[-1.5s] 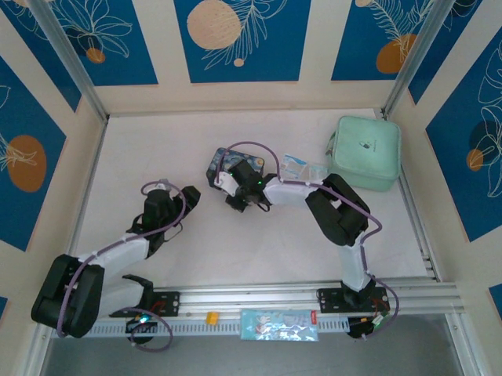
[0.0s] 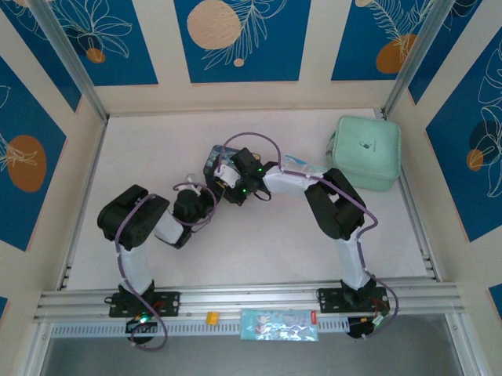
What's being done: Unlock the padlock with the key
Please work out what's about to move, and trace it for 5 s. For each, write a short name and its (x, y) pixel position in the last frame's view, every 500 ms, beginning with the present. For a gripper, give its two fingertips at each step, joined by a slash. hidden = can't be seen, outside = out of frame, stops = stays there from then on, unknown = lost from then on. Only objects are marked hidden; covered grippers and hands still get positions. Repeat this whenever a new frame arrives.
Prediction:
small padlock with keys: hidden hidden hidden (232, 198) (230, 198) (220, 197) (214, 198) (206, 207) (192, 229) (198, 232) (200, 230)
robot's left gripper: (221, 187)/(222, 185) (222, 185)/(222, 185) (223, 187)/(223, 187) (219, 188)/(219, 188) (216, 187)/(216, 187) (205, 189)/(205, 189) (202, 189)/(202, 189) (194, 186)/(194, 186) (188, 215)/(188, 215) (199, 218)/(199, 218) (197, 213)/(201, 213)
robot's right gripper: (228, 197)/(229, 196) (228, 197)/(229, 195) (231, 204)/(239, 196) (240, 186)/(253, 182) (246, 176)/(260, 178) (245, 174)/(258, 178) (243, 174)/(260, 177) (243, 173)/(268, 172) (249, 178)/(275, 176) (253, 181)/(280, 178) (280, 174)/(306, 167)

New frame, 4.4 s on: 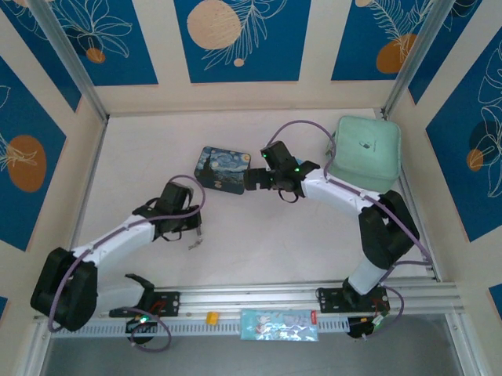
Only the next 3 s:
robot's left gripper: (197, 219)/(197, 219) (199, 213)/(201, 213) (190, 212)/(202, 209) (162, 196)/(184, 190) (140, 186)/(166, 181) (136, 186)/(163, 183) (143, 181)/(171, 180)
robot's right gripper: (252, 180)/(278, 178) (273, 176)/(299, 169) (307, 173)/(333, 169) (312, 174)/(338, 171) (317, 175)/(342, 174) stops

